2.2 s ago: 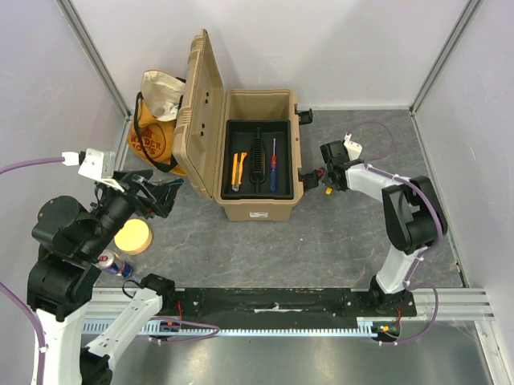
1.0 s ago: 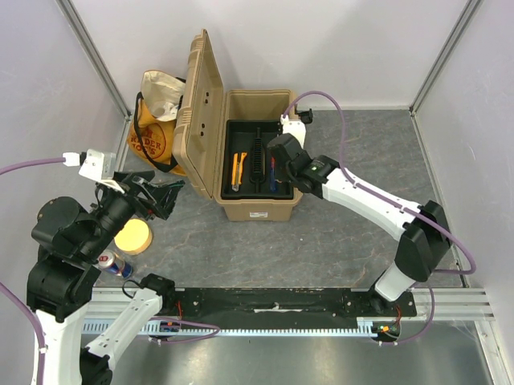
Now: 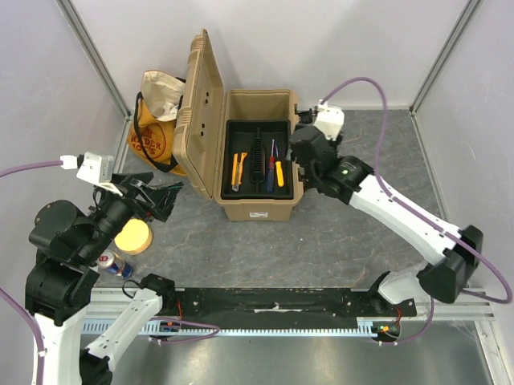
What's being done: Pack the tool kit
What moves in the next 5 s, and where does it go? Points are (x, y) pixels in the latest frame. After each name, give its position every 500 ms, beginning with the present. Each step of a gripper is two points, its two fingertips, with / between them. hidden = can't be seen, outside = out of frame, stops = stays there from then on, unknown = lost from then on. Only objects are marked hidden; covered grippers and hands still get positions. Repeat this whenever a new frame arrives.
red and black utility knife: hidden (312, 180) (312, 180) (312, 181) (316, 190) (321, 189) (326, 187) (323, 169) (308, 143) (252, 160) (247, 171)
robot's right gripper: (298, 144)/(323, 149) (329, 162)/(355, 172) (312, 170)/(334, 180) (311, 174)/(329, 183) (322, 179)/(332, 182) (319, 184)/(336, 187) (328, 187)/(330, 188) (343, 143)/(347, 144) (312, 130)/(318, 131) (250, 145)/(257, 145) (246, 154)/(254, 153)

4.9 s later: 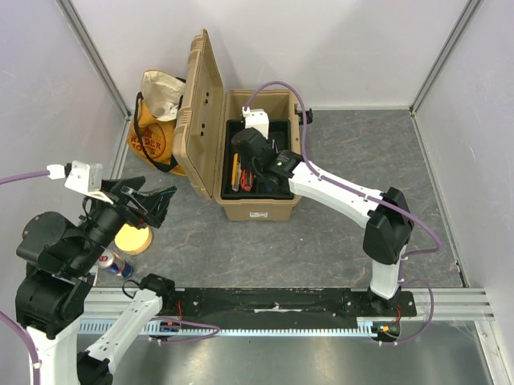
tan toolbox: (243, 142) (243, 142) (243, 142) (243, 142) (243, 142) (244, 142) (252, 144) (255, 144) (259, 151) stops
robot's left gripper: (146, 177)/(175, 184) (146, 177)/(175, 184) (146, 176)/(175, 184) (158, 174)/(186, 180) (164, 170)/(191, 175) (182, 158)/(204, 162) (201, 151)/(215, 155) (212, 148)/(227, 154) (213, 155)/(230, 166) (215, 160)/(234, 167) (251, 172)/(265, 180)
robot's right gripper: (247, 154)/(254, 153) (242, 157)/(252, 156) (248, 144)/(266, 143) (291, 157)/(308, 157) (286, 163)/(303, 162) (293, 158)/(311, 158) (315, 158)/(334, 161) (332, 162)/(352, 167) (331, 163)/(355, 171) (322, 171)/(346, 178) (330, 176)/(348, 191)

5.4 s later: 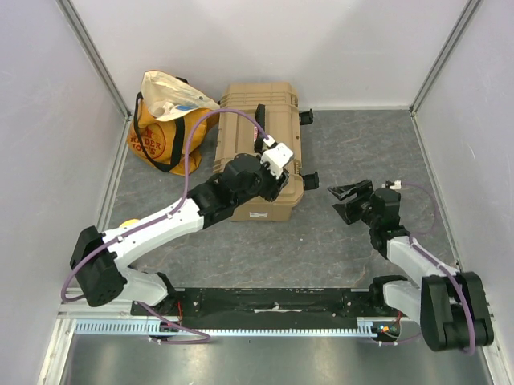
robot's left gripper: (275, 171)/(286, 181) (285, 172)/(292, 179) (285, 172)/(292, 179) (285, 172)/(292, 179) (285, 172)/(292, 179) (282, 171)/(289, 178) (280, 169)/(289, 178) (279, 168)/(291, 176) (277, 166)/(290, 174) (277, 166)/(291, 173) (268, 165)/(283, 173)
robot's right gripper: (330, 189)/(335, 205) (320, 179)/(320, 197) (306, 172)/(304, 189) (304, 173)/(300, 193) (307, 170)/(299, 190) (311, 160)/(307, 177) (303, 163)/(306, 178) (297, 172)/(305, 184) (293, 171)/(303, 183) (295, 172)/(308, 185) (313, 163)/(334, 173)

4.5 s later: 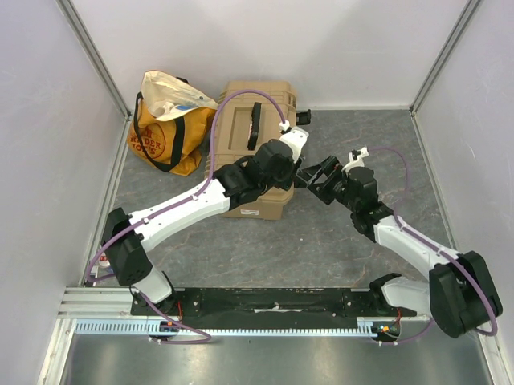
tan toolbox: (253, 150) (253, 150) (253, 150) (253, 150) (253, 150) (255, 150) (254, 150) (254, 150) (254, 150) (254, 150) (249, 164)
robot's left gripper: (277, 166)/(291, 173) (266, 164)/(282, 173) (234, 158)/(256, 167) (247, 174)/(261, 181) (255, 180)/(264, 185) (268, 183)/(276, 188) (253, 192)/(268, 200) (202, 155)/(225, 155) (209, 160)/(229, 158) (217, 159)/(231, 158) (213, 170)/(224, 171)
robot's right gripper: (296, 173)/(309, 186) (316, 162)/(338, 172) (331, 173)/(335, 174) (311, 178)/(312, 178) (304, 183)/(304, 183) (293, 188)/(293, 188) (308, 173)/(322, 176) (301, 158)/(323, 162) (280, 157)/(300, 156) (274, 161)/(289, 156) (267, 177)/(282, 171)

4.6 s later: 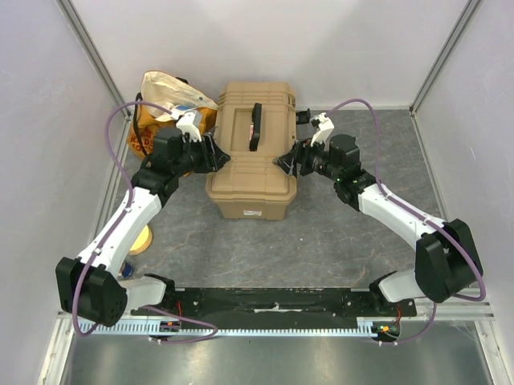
tan toolbox: (254, 150) (247, 169) (245, 177) stops
robot's left gripper: (217, 159)/(230, 159) (210, 177)/(220, 178) (205, 190)/(220, 191) (205, 178)/(225, 177) (206, 176)/(225, 175) stops
robot's right gripper: (274, 162)/(289, 157) (266, 184)/(280, 177) (290, 178)/(308, 180) (333, 166)/(346, 180) (316, 154)/(319, 170) (298, 145)/(296, 159) (295, 143)/(291, 158) (296, 145)/(291, 156) (296, 145)/(293, 152) (300, 139)/(298, 146) (292, 129)/(291, 145)

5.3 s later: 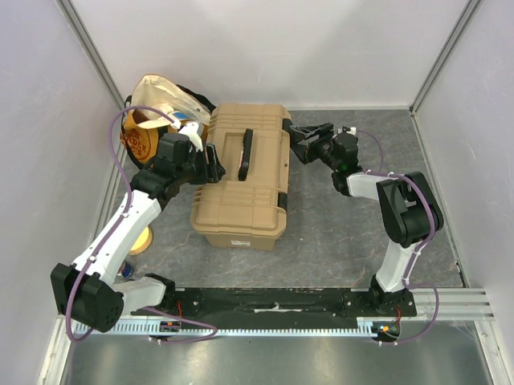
robot's left gripper: (206, 173)/(224, 172) (206, 173)/(224, 172) (206, 173)/(225, 172) (203, 152)/(224, 151) (204, 158)/(225, 157) (213, 158)/(225, 159) (214, 159)/(226, 159) (214, 156)/(226, 156) (196, 147)/(219, 145) (158, 179)/(183, 180) (155, 213)/(180, 214)
robot's right gripper: (291, 129)/(291, 145) (294, 136)/(295, 153) (300, 145)/(306, 158) (318, 137)/(325, 141) (311, 144)/(312, 145) (304, 142)/(304, 142) (294, 147)/(294, 147) (288, 151)/(288, 151) (337, 143)/(352, 149) (379, 160)/(410, 172) (430, 175)/(464, 190)

